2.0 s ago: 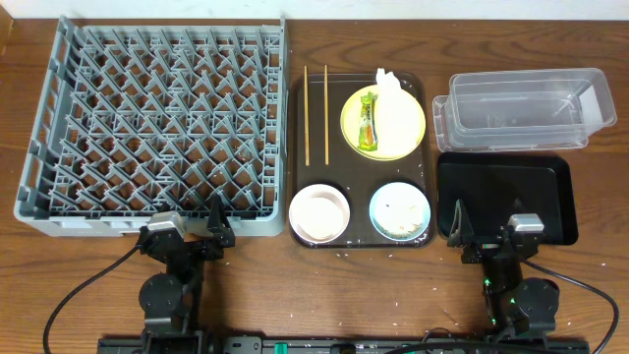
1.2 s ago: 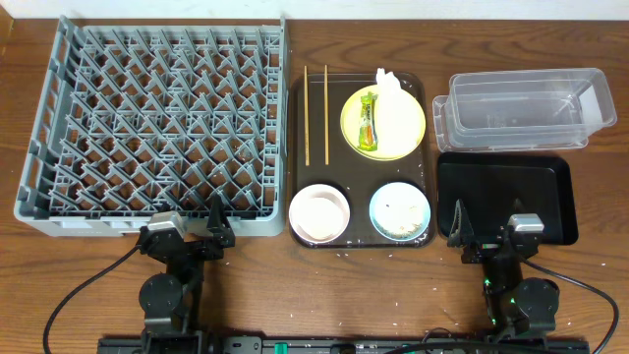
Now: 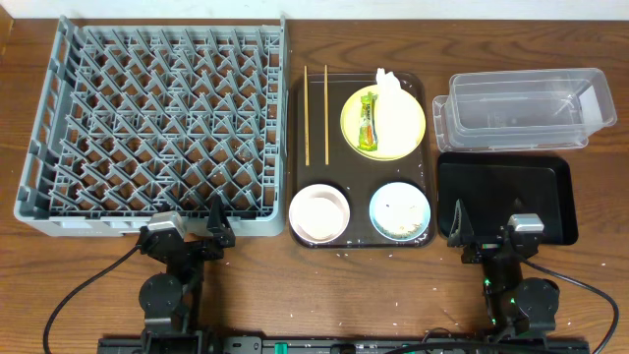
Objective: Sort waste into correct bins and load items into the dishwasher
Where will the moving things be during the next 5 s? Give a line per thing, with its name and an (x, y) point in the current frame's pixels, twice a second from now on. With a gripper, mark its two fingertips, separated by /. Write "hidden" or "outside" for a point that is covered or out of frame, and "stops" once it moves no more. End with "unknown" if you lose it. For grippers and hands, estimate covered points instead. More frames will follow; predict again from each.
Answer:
robot's left gripper: (169, 204)/(217, 198) (169, 204)/(217, 198) (169, 204)/(217, 198) (169, 204)/(217, 198) (169, 204)/(217, 198) (168, 204)/(217, 197) (171, 205)/(216, 196) (176, 200)/(219, 193) (178, 158)/(223, 150) (202, 146)/(242, 138) (207, 144)/(245, 136)
robot's right gripper: (459, 202)/(512, 201) (459, 202)/(512, 201) (459, 202)/(512, 201) (459, 202)/(512, 201) (459, 202)/(512, 201) (459, 202)/(512, 201) (465, 199)/(519, 201) (446, 202)/(497, 189) (436, 159)/(483, 147) (415, 134)/(457, 128) (405, 135)/(439, 132)

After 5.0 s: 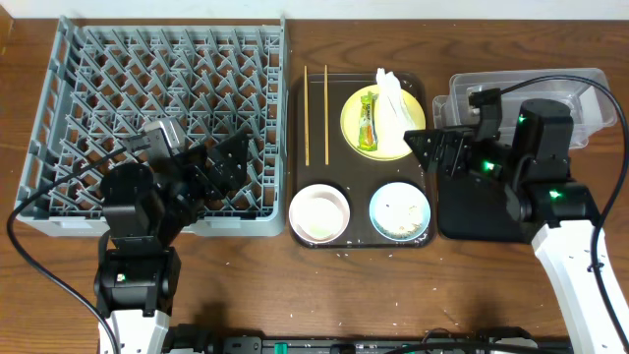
green snack wrapper: (368, 122) (368, 122) (368, 122) (368, 122) (367, 122) (399, 102) (468, 71) (488, 111) stops
white paper napkin: (395, 113) (395, 113) (395, 113) (395, 113) (395, 113) (395, 113) (395, 113) (395, 113) (395, 113) (394, 115) (423, 100)
robot's left gripper: (207, 144)/(245, 136) (210, 143)/(250, 140) (212, 154)/(252, 149) stops
robot's right gripper: (405, 135)/(439, 132) (375, 138)/(418, 130) (373, 129)/(415, 123) (384, 121)/(409, 119) (361, 129)/(376, 127) (372, 118)/(372, 118) (484, 95)/(484, 95) (474, 81)/(492, 96) (383, 107)/(405, 104) (395, 128)/(395, 127) (421, 95)/(421, 95)

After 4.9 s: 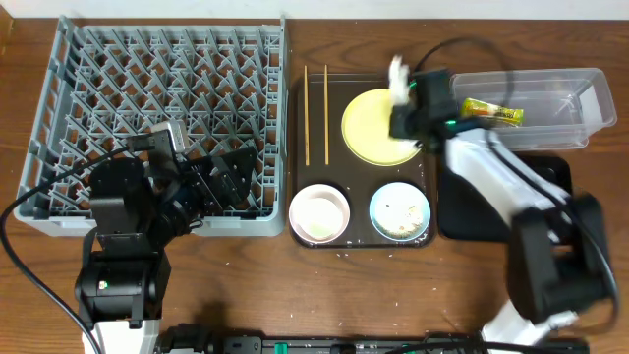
white paper napkin: (406, 102) (492, 91) (501, 118) (501, 125) stops
white cup: (319, 214) (319, 214) (319, 214) (319, 214) (321, 216) (322, 217) (339, 153) (328, 138) (327, 140) (319, 141) (309, 141)
robot's left gripper: (213, 156)/(253, 151) (213, 156)/(253, 151) (213, 156)/(253, 151) (215, 162)/(255, 156) (215, 171)/(250, 164) (207, 172)/(249, 163) (231, 148)/(265, 144) (293, 144)/(306, 152) (305, 151)/(314, 163) (312, 155)/(320, 171) (312, 149)/(318, 162)
robot's right gripper: (403, 116)/(403, 116) (496, 89)/(496, 89) (485, 80)/(503, 99) (380, 121)/(408, 119) (328, 192)/(346, 180) (333, 212)/(336, 210) (353, 149)/(353, 149) (342, 123)/(342, 123) (335, 123)/(335, 123) (349, 115)/(349, 115) (317, 129)/(317, 129)

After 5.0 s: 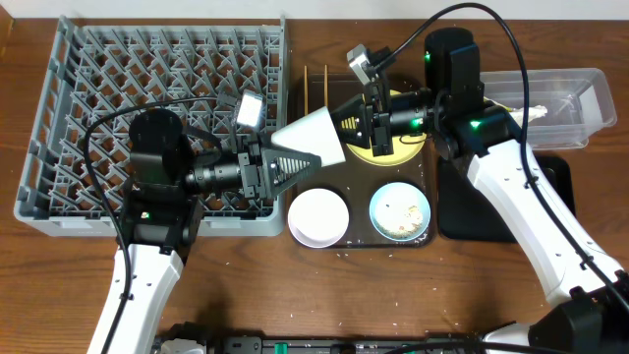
white cup: (309, 141) (306, 142) (298, 144) (277, 144) (254, 147) (179, 175) hidden hidden hidden hidden hidden
robot's left gripper: (312, 149)/(318, 162) (312, 143)/(319, 159) (308, 139)/(315, 157) (306, 138)/(312, 153) (244, 157)/(259, 147) (152, 193)/(179, 172) (143, 202)/(169, 180) (147, 195)/(179, 163) (202, 170)/(219, 166) (230, 181)/(257, 185) (228, 182)/(256, 185)
robot's right gripper: (317, 129)/(317, 129) (317, 133)/(317, 133) (319, 135)/(319, 135) (324, 134)/(326, 123) (360, 129)/(379, 124) (353, 145)/(378, 136) (354, 148)/(379, 139) (355, 149)/(380, 141) (361, 168)/(380, 163) (363, 203)/(381, 201) (372, 207)/(372, 207)

